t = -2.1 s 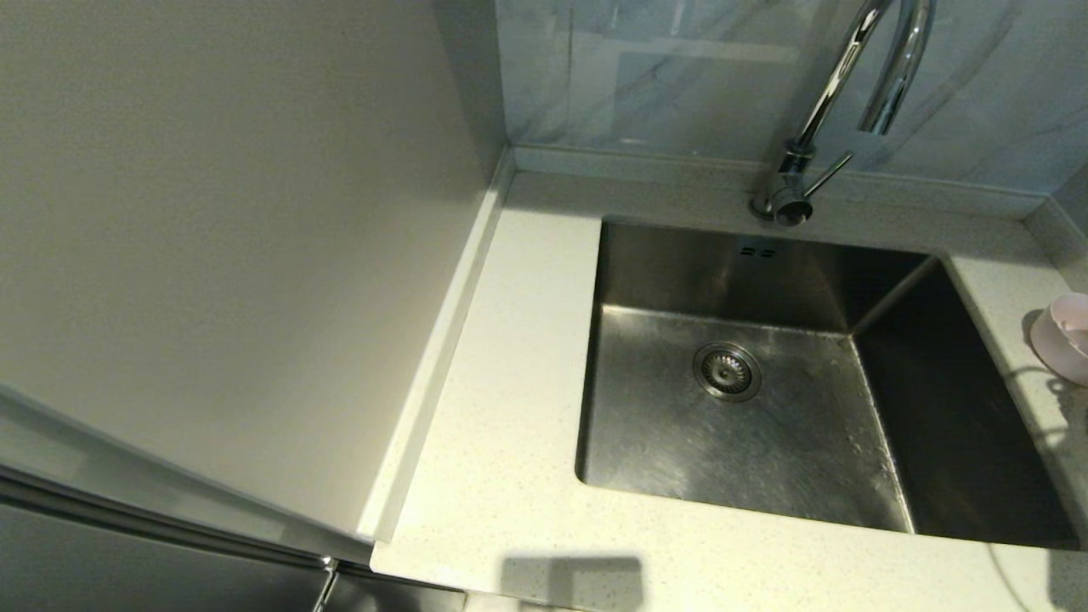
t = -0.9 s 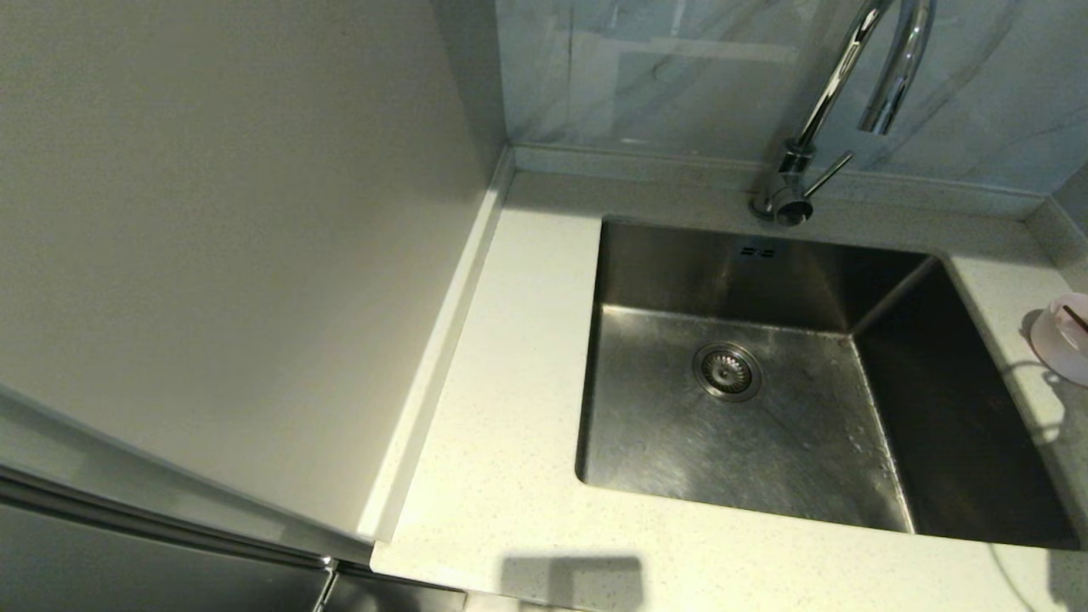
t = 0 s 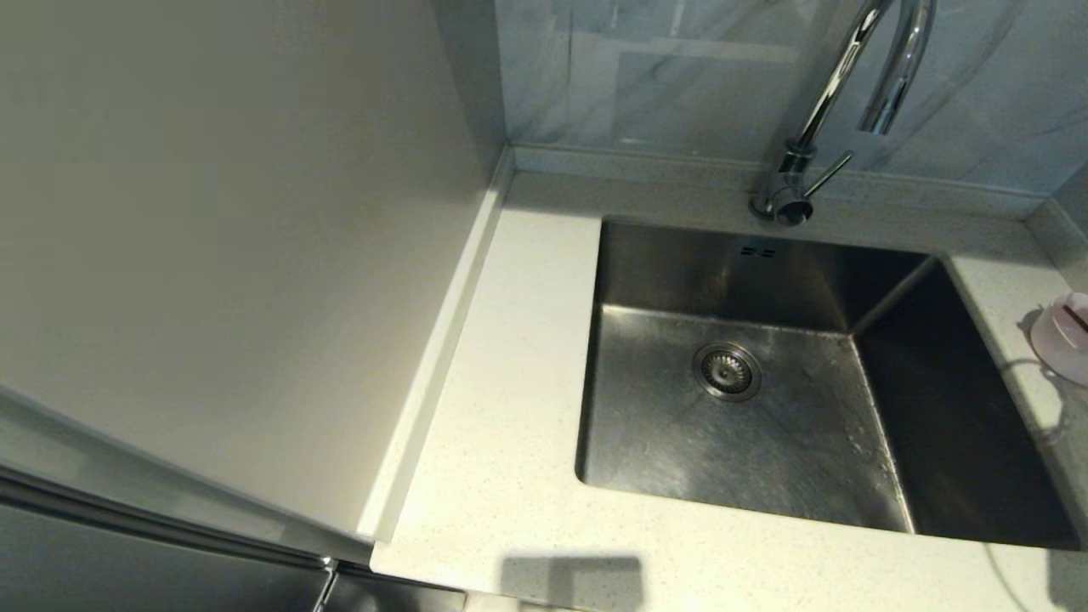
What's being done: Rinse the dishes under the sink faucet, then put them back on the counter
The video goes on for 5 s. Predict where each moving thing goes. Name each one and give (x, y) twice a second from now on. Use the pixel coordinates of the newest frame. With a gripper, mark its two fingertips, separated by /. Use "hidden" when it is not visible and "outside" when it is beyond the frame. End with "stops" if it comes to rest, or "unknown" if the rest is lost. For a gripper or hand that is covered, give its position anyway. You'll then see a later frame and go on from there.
wooden chopstick: hidden hidden hidden hidden (891, 346) (865, 371) (835, 408) stops
robot's right gripper: outside outside (1049, 366)/(1052, 364) (931, 323)/(934, 322) (882, 363)/(885, 363) (854, 380)/(886, 370) (857, 362)/(916, 346) (1032, 312)/outside outside outside outside

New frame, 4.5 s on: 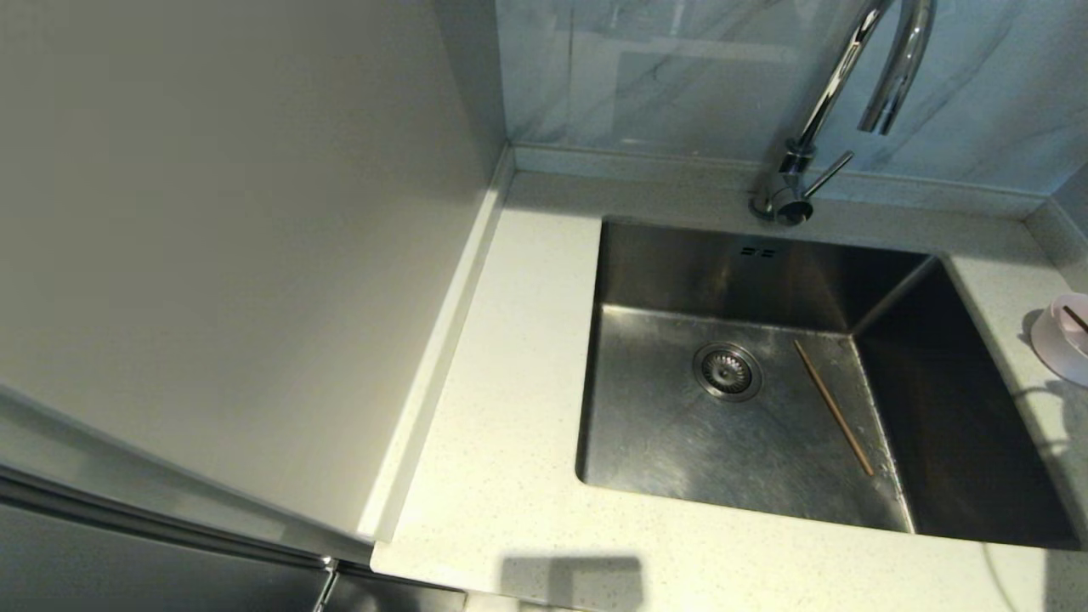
wooden chopstick: (1080, 321) hidden hidden (850, 445) (748, 428) (711, 425) stops
robot's right gripper: outside outside outside outside outside outside outside (1077, 390)/outside (1033, 343)/outside (1030, 353)/outside (1043, 343)/outside

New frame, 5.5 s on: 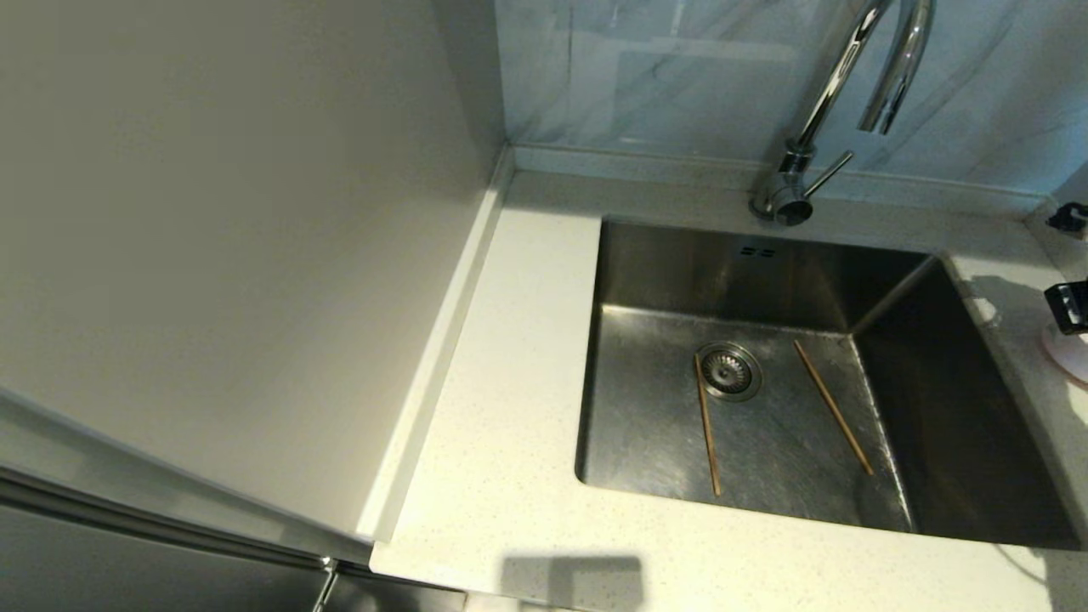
pink bowl: (1081, 340) (1046, 319) (959, 333) (882, 339) (837, 363) (828, 375) (819, 386) stops
robot's right gripper: (1060, 335)/(1062, 335) (1008, 319)/(1010, 318) (917, 346)/(919, 345) (836, 354)/(837, 353) (797, 380)/(798, 380) (790, 396)/(792, 395) (781, 383)/(818, 367) (917, 357)/(994, 329) outside outside outside

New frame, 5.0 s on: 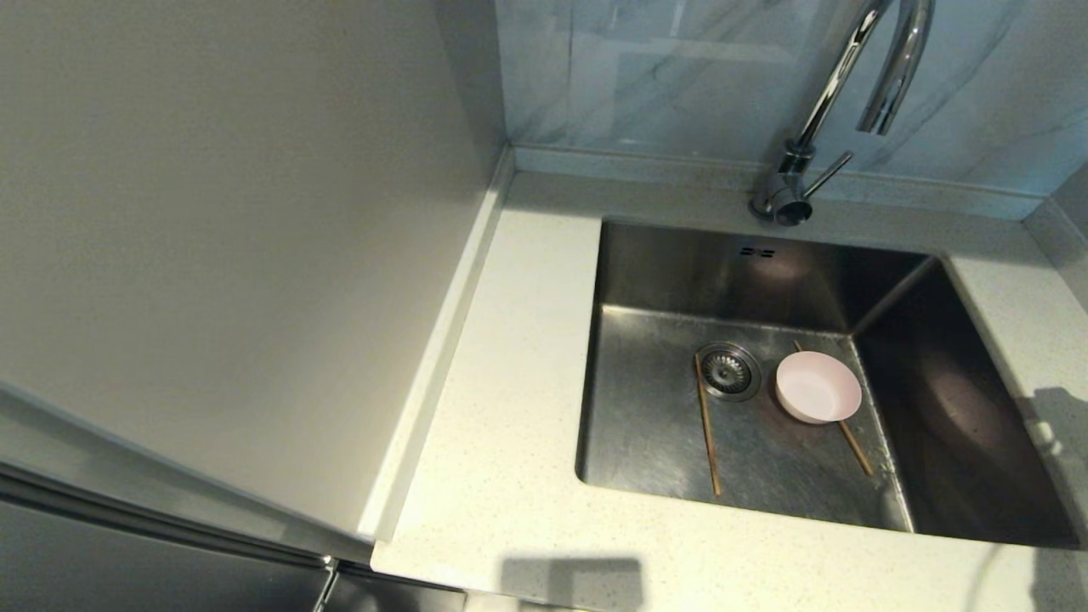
yellow bowl: hidden hidden hidden hidden hidden (1023, 371) (882, 316) (816, 349) (783, 383) (755, 414) (750, 419)
robot's right gripper: outside outside outside outside outside (1005, 412)/(1007, 411) (835, 355)/(836, 353) (780, 387)/(781, 385) (758, 435)/(760, 434) (751, 449)/(757, 439) (747, 442)/(774, 404)

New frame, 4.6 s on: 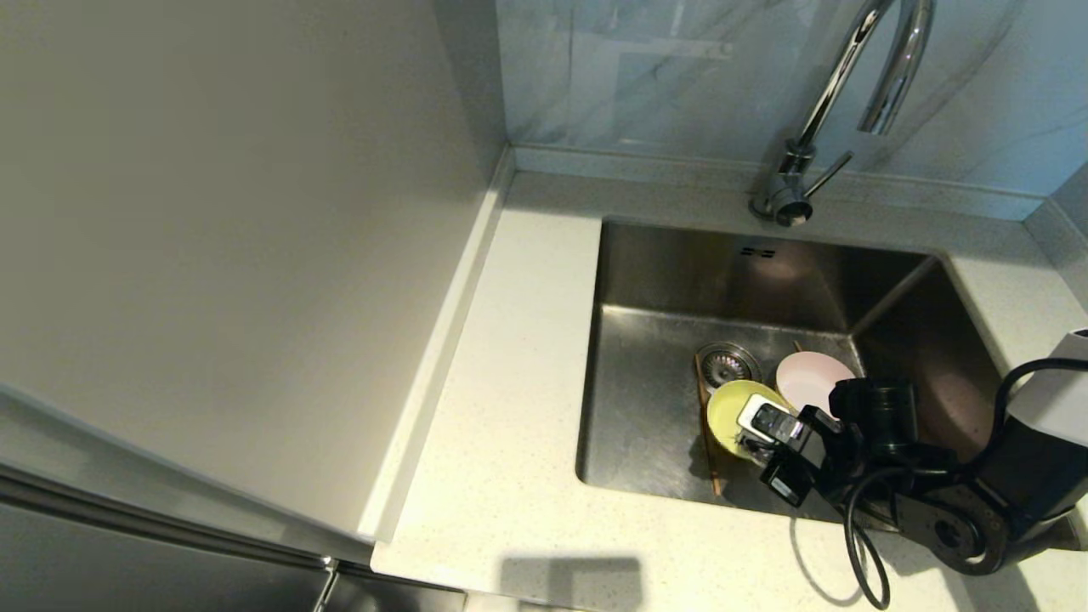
robot's right gripper: (748, 454)/(760, 436) (756, 426)/(789, 385) (888, 354)/(948, 321) (1007, 274)/(1010, 274) (1036, 264)/(1039, 264) (972, 238)/(973, 239) (941, 158)/(941, 160) (897, 145)/(897, 147) (848, 147)/(848, 148) (835, 141)/(835, 143) (879, 114)/(879, 116)

